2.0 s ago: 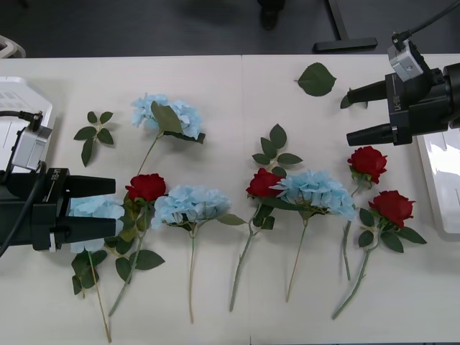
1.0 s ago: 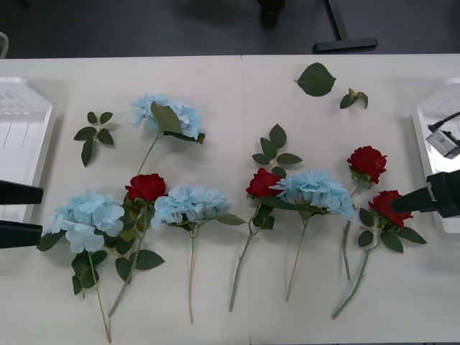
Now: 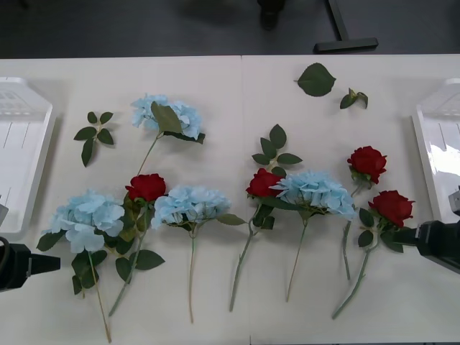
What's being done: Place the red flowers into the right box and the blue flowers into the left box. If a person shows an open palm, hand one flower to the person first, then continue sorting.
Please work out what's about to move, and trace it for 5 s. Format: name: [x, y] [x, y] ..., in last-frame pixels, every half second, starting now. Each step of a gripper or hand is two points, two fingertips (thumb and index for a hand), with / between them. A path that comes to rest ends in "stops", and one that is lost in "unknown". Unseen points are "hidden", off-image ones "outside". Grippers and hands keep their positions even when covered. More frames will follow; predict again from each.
blue hydrangea: [88, 252] [88, 252] [88, 252] [88, 252] [84, 252] [80, 253] hidden hidden hidden hidden [4, 135]
red rose: [375, 246] [375, 246] [375, 246] [375, 246] [374, 246] [374, 246] [381, 217] [388, 189] [419, 138] [448, 104] hidden
robot's left gripper: [56, 265]/[17, 274] [78, 259]/[38, 262] [92, 254]/[55, 258] [102, 249]/[64, 253] [93, 256]/[71, 257] [82, 255]/[81, 255] [66, 246]/[66, 246] outside outside outside outside
robot's right gripper: [398, 240]/[435, 258] [377, 235]/[412, 257] [367, 231]/[401, 251] [362, 230]/[396, 249] [365, 229]/[397, 245] [376, 234]/[387, 239] [380, 234]/[380, 234] [380, 208]/[380, 208] [430, 121]/[430, 121] outside outside

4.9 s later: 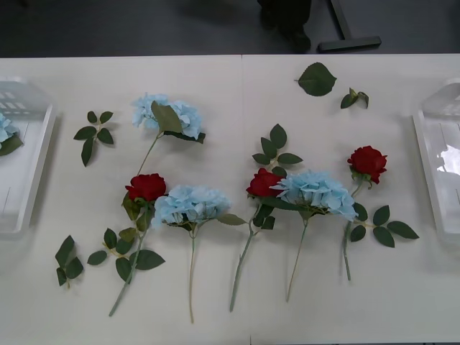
blue hydrangea: [162, 137] [162, 137] [162, 137] [162, 137] [163, 138] [165, 140] [153, 130] [87, 108] [3, 109] hidden hidden
red rose: [360, 201] [360, 201] [360, 201] [360, 201] [360, 201] [360, 201] [360, 201] [360, 199] [365, 158] [371, 54] hidden
green leaf sprig: [383, 226] [383, 226] [383, 226] [383, 226] [383, 226] [383, 226] [383, 226] [388, 226] [401, 228] stops
person's hand: outside outside outside outside outside outside outside outside [201, 73]/[231, 105] [202, 83]/[231, 114] outside
robot's left gripper: outside [33, 124]/outside [134, 152]/[97, 138] [181, 148]/[147, 136] [178, 154]/[150, 142] [165, 150]/[165, 150] [162, 134]/[162, 134] [63, 108]/[63, 108] outside outside outside
robot's right gripper: outside outside [425, 131]/outside [351, 159]/[391, 169] [332, 177]/[372, 184] [327, 184]/[365, 192] [335, 187]/[364, 194] [349, 190]/[349, 190] [364, 161]/[364, 161] outside outside

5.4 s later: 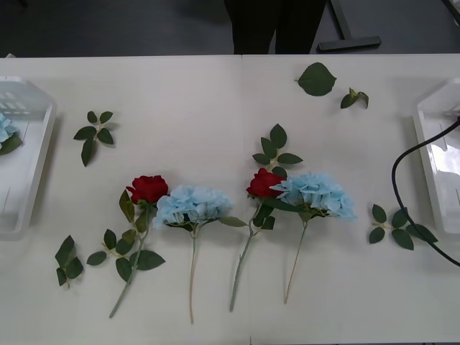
red rose: hidden hidden hidden hidden [239, 7] [240, 10] [246, 7] [259, 1] hidden hidden hidden
blue hydrangea: [308, 224] [308, 224] [308, 224] [308, 224] [308, 224] [308, 224] [308, 224] [307, 224] [306, 226] [308, 226] [296, 139]
person's hand: outside outside outside outside [232, 2]/[233, 9] [227, 5]/[224, 14] outside outside outside outside outside
robot's left gripper: outside outside outside outside outside outside outside outside outside [60, 180]/[22, 168] [127, 233]/[94, 210]
robot's right gripper: outside outside outside outside [278, 105]/[304, 104] [303, 200]/[340, 198] [298, 236]/[340, 242] [282, 230]/[321, 241] [288, 232]/[323, 240] [298, 233]/[300, 233] [308, 174]/[308, 175]

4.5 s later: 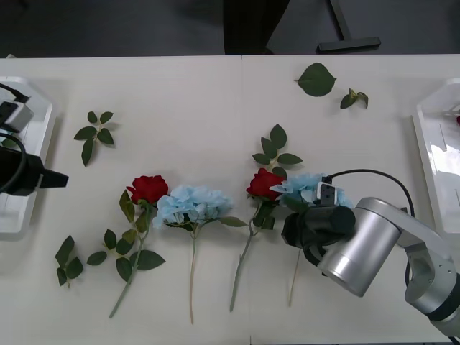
blue hydrangea: [308, 226] [296, 139] [267, 62] [235, 40] [224, 43] [223, 45] [221, 47] [215, 46] [210, 45] [179, 44] [99, 43]
robot's left gripper: [60, 180]/[22, 168] [127, 233]/[94, 210] [163, 238]/[129, 219] [164, 237]/[131, 218] [163, 223]/[128, 202] [200, 181]/[167, 166] [238, 135]/[204, 131] [236, 120]/[218, 119] [226, 119]/[226, 119] [221, 116]/[221, 116] [99, 116]/[99, 116]
robot's right gripper: [298, 233]/[300, 233] [308, 174]/[308, 175] [251, 62]/[252, 62] [215, 34]/[215, 34] [210, 51]/[210, 51] [208, 52]/[209, 52] [207, 54]/[207, 54] [206, 54]/[207, 54] [206, 53]/[206, 53] [192, 51]/[219, 47] [194, 83]/[224, 74]

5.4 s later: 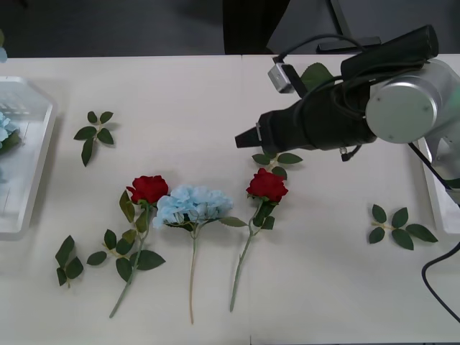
red rose: [257, 229] [257, 229] [257, 229] [257, 229] [257, 229] [255, 229] [255, 225] [337, 179] [416, 134] [450, 117] [453, 124]
red rose: [141, 234] [141, 234] [141, 234] [141, 234] [141, 234] [141, 234] [141, 234] [140, 234] [138, 234] [133, 225] [122, 192]
green leaf sprig: [126, 255] [126, 255] [126, 255] [126, 255] [126, 255] [126, 255] [126, 255] [126, 255] [126, 255] [117, 251] [105, 244]
robot's left gripper: outside outside outside outside [0, 169]/outside [86, 195]/[45, 192] [155, 234]/[118, 219] [169, 242]/[135, 225] [164, 238]/[141, 226] [140, 222]/[139, 222] [126, 193]/[126, 193]
robot's right gripper: [240, 143]/[272, 137] [285, 194]/[328, 200] [273, 222]/[315, 230] [250, 221]/[289, 236] [234, 216]/[270, 231] [238, 219]/[255, 225] [248, 224]/[248, 224] [327, 173]/[327, 174] [443, 132]/[444, 131] outside outside

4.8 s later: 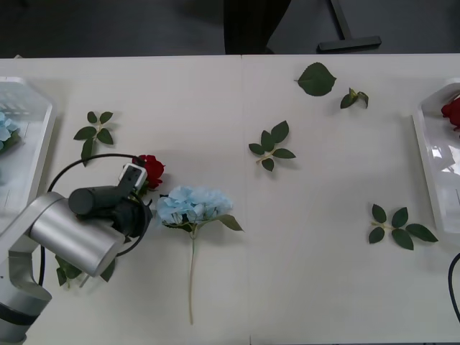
red rose: [454, 121] [451, 128] [449, 132] stops
red rose: [126, 211] [116, 162] [132, 135] [141, 119] stops
person's hand: outside outside outside [206, 68]/[228, 96] [198, 63]/[220, 90] [191, 59]/[213, 87] [189, 59]/[211, 86] [189, 62]/[211, 89] stops
robot's left gripper: [134, 208]/[133, 208] [120, 163]/[120, 163] [148, 123]/[148, 123] stops
robot's right gripper: outside outside outside outside outside [444, 149]/outside [410, 162]/[426, 157] [411, 164]/[427, 159] stops

